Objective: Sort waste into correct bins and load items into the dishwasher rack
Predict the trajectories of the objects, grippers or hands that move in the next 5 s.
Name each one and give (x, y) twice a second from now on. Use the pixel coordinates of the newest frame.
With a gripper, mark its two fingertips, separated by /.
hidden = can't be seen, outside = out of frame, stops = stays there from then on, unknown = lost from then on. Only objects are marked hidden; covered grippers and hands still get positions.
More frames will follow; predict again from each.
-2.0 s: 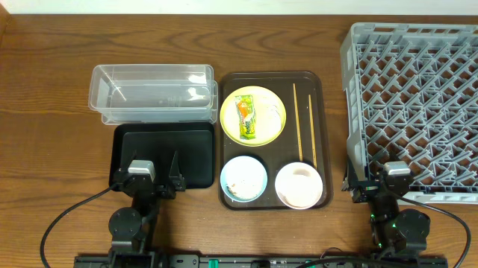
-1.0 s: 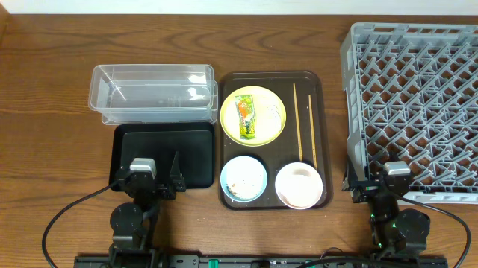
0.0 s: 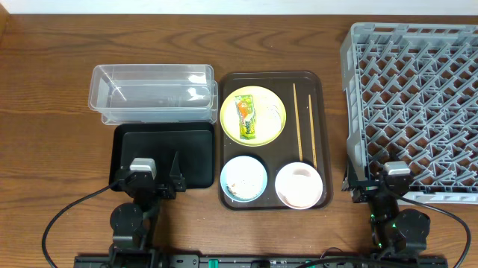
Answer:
robot's left gripper: (139, 151)/(178, 153) (139, 151)/(178, 153) (139, 151)/(178, 153) (139, 151)/(178, 153) (139, 151)/(178, 153) (139, 151)/(178, 153) (139, 151)/(178, 153) (139, 151)/(178, 153) (156, 148)/(192, 157) (158, 132)/(195, 138) (198, 139)/(223, 138)
robot's right gripper: (348, 156)/(388, 153) (348, 156)/(388, 153) (348, 156)/(388, 153) (348, 156)/(388, 153) (348, 156)/(388, 153) (348, 156)/(388, 153) (348, 156)/(388, 153) (349, 154)/(390, 151) (326, 166)/(361, 149) (330, 158)/(363, 141) (319, 142)/(345, 136)

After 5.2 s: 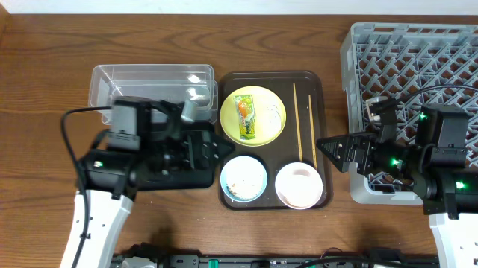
white cup: (300, 184) (300, 184) (300, 184) (300, 184) (300, 184) (295, 175) (276, 146) (263, 151) (272, 144) (294, 144) (336, 156)
robot's left gripper: (210, 150)/(236, 150) (253, 171)/(283, 181) (272, 178)/(295, 185) (280, 183)/(297, 189) (285, 187)/(293, 190) (288, 183)/(289, 183) (247, 140)/(247, 141) (241, 154)/(242, 154) (240, 151)/(241, 153) (239, 151)/(243, 158) (239, 150)/(243, 158)
robot's right gripper: (319, 143)/(345, 140) (333, 145)/(361, 153) (333, 146)/(361, 155) (333, 146)/(362, 155) (332, 146)/(362, 155) (333, 146)/(362, 154) (312, 132)/(327, 118) (267, 171)/(270, 134) (263, 169)/(266, 142) (319, 142)/(336, 135) (392, 148)/(419, 160)

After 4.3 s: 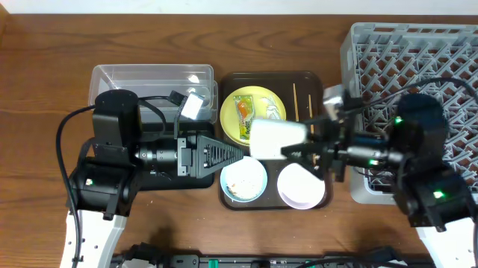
white cup: (278, 139) (319, 151) (361, 163) (385, 170) stops
robot's left gripper: (239, 151)/(242, 157) (239, 150)/(243, 158) (239, 150)/(243, 158) (238, 150)/(243, 157) (212, 160)/(231, 158) stops
robot's right gripper: (284, 149)/(292, 129) (372, 149)/(398, 157) (402, 157)/(421, 170) (386, 132)/(412, 144) (408, 140)/(417, 144) (419, 145)/(419, 145) (396, 158)/(396, 158) (392, 154)/(392, 154) (412, 175)/(412, 175) (375, 167)/(375, 167) (358, 140)/(387, 149)

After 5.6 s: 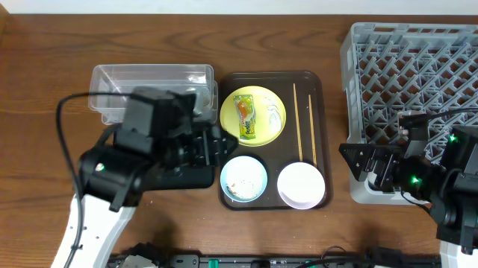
green and orange snack wrapper: (246, 117) (246, 117) (246, 117) (235, 114) (192, 101) (182, 97) stops
robot's left gripper: (214, 140)/(239, 142) (236, 118)/(262, 119) (237, 122)/(260, 123) (247, 119)/(248, 119) (194, 79)/(195, 79) (184, 87)/(208, 81) (241, 102)/(262, 107) (261, 110)/(279, 113) (271, 119)/(276, 120) (258, 96)/(259, 96) (180, 86)/(198, 83)

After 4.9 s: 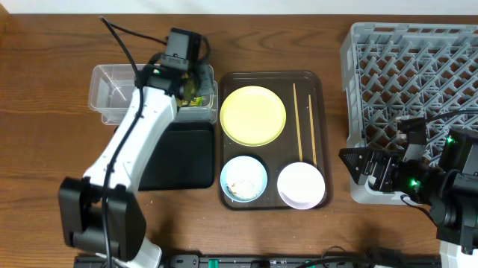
light blue bowl: (243, 179) (243, 179) (243, 179) (243, 179) (243, 179) (243, 178) (243, 176) (235, 163) (216, 156) (197, 148) (196, 146)
rice food scraps: (243, 183) (243, 183) (243, 183) (243, 183) (243, 183) (243, 183) hidden hidden hidden (181, 164) (184, 161)
robot's left gripper: (195, 80)/(199, 80) (183, 106)/(206, 103) (202, 132)/(228, 135) (216, 157)/(241, 160) (249, 170)/(268, 175) (262, 181)/(274, 185) (266, 183)/(267, 183) (253, 160)/(254, 160) (197, 138)/(197, 138) (193, 137)/(193, 137) (192, 135)/(192, 135)
robot's right gripper: (342, 152)/(372, 155) (346, 151)/(379, 156) (353, 151)/(389, 157) stops

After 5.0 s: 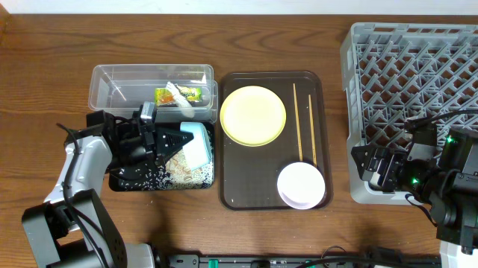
light blue bowl: (196, 146) (193, 146) (193, 145) (195, 151) (212, 151) (239, 160) (246, 163) (245, 164) stops
robot's left gripper: (192, 135)/(192, 135) (190, 137)/(190, 136) (190, 135)/(190, 135) (192, 139)/(192, 139) (216, 144)/(216, 144) (259, 163)/(261, 164) (249, 162)/(272, 168) (250, 141)/(281, 146) (202, 106)/(241, 111) (131, 123)/(174, 122) (127, 141)/(168, 140)

